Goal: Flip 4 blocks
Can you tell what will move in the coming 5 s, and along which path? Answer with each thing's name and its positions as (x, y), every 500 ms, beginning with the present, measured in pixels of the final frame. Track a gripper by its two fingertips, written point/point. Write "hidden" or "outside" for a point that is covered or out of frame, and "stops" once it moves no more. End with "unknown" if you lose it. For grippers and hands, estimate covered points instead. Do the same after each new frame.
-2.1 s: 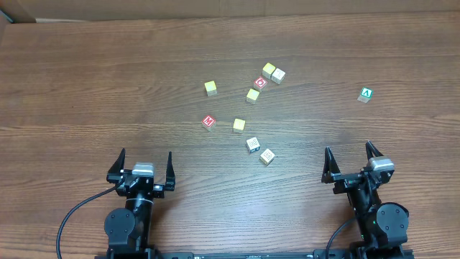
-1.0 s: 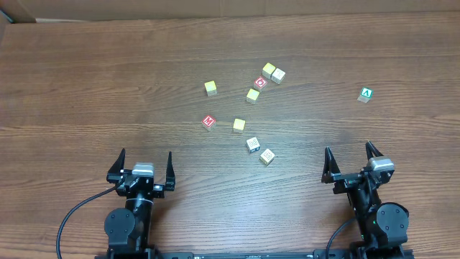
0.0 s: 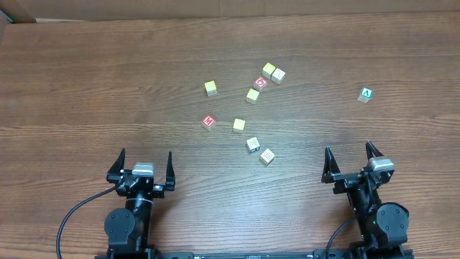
robot's left gripper: (129, 150)/(168, 154) (136, 149)/(175, 156) (146, 127)/(182, 130) (164, 127)/(194, 122) (169, 133)/(197, 125) stops
robot's right gripper: (328, 149)/(366, 144) (313, 157)/(346, 142) (296, 149)/(322, 137) (274, 169)/(299, 169) (262, 167)/(287, 166) (248, 154)/(271, 166) (260, 152)/(277, 165) (261, 148)/(276, 161) (264, 151)/(272, 159) (265, 156)/(271, 161) (280, 177)/(288, 179)

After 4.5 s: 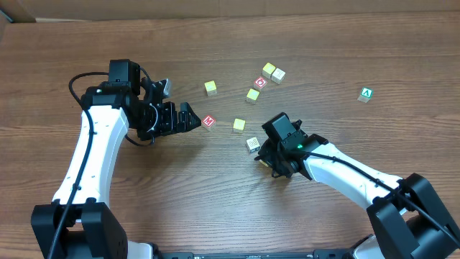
white picture block with yellow side: (266, 160) hidden hidden hidden hidden (272, 195) stops
white picture block with blue side: (253, 145) (253, 145) (253, 145) (253, 145) (253, 145) (253, 145) (253, 145) (251, 146) (248, 149) (229, 147) hidden
robot's left gripper: (170, 130)/(199, 123) (170, 130)/(199, 123) (170, 133)/(199, 125) (168, 135)/(197, 127) (168, 135)/(197, 127) (169, 135)/(197, 128) (224, 138)/(249, 138) (246, 148)/(261, 144) (251, 148)/(257, 146) (227, 150)/(232, 149) (231, 180)/(235, 181)
robot's right gripper: (265, 155)/(271, 160) (278, 176)/(286, 178) (272, 199)/(281, 199) (269, 196)/(280, 196) (264, 195)/(278, 195) (255, 168)/(278, 169) (285, 168)/(311, 172) (307, 184)/(334, 190) (305, 183)/(333, 190) (301, 182)/(330, 188) (304, 184)/(334, 191)

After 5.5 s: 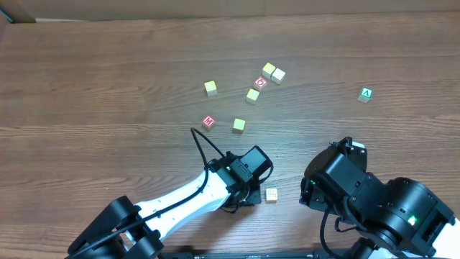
robot's left gripper: (246, 199)/(250, 198) (250, 194)/(256, 193) (253, 198)/(261, 197) (252, 199)/(264, 197) (254, 196)/(267, 194) (255, 194)/(268, 192) (255, 193)/(270, 191) (241, 178)/(261, 176) (224, 119)/(242, 121) (233, 128)/(248, 134) (236, 126)/(248, 130)

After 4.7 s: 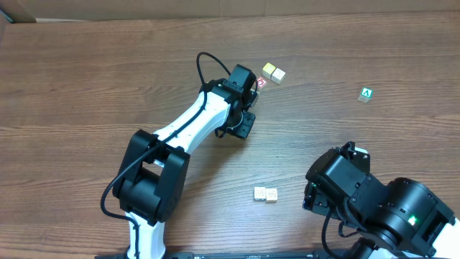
robot's left gripper: (235, 128)/(247, 132) (236, 126)/(248, 130) (238, 128)/(244, 130) (230, 120)/(234, 121) (221, 138)/(225, 138) (231, 200)/(236, 201) (238, 199)/(245, 199) (241, 200)/(247, 200) (242, 199)/(250, 199) stops

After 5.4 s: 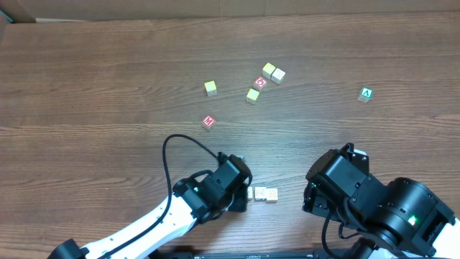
red letter M block: (208, 122) (208, 122) (208, 122) (208, 122) (208, 122) hidden hidden hidden hidden hidden (201, 135)
robot's left gripper: (239, 195)/(244, 196) (227, 197)/(227, 197) (234, 193)/(234, 193) (238, 193)/(238, 193) (242, 193)/(242, 193) (232, 171)/(243, 172) (195, 132)/(205, 129) (205, 127)/(212, 122) (207, 126)/(215, 120) (210, 125)/(212, 124) (208, 131)/(211, 130)

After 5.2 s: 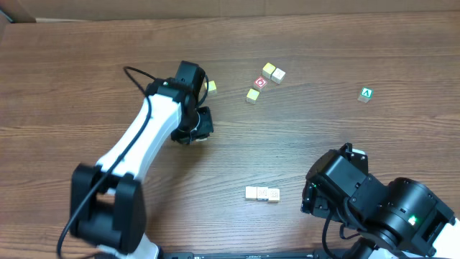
robot's left gripper: (202, 136)/(205, 135) (209, 178)/(212, 178) (226, 197)/(229, 197) (236, 194)/(238, 194) (237, 194)/(239, 194) (238, 195)/(241, 194) (237, 195)/(242, 194) (237, 194)/(244, 194) (235, 195)/(245, 194) (237, 192)/(247, 191) (231, 194)/(240, 193)

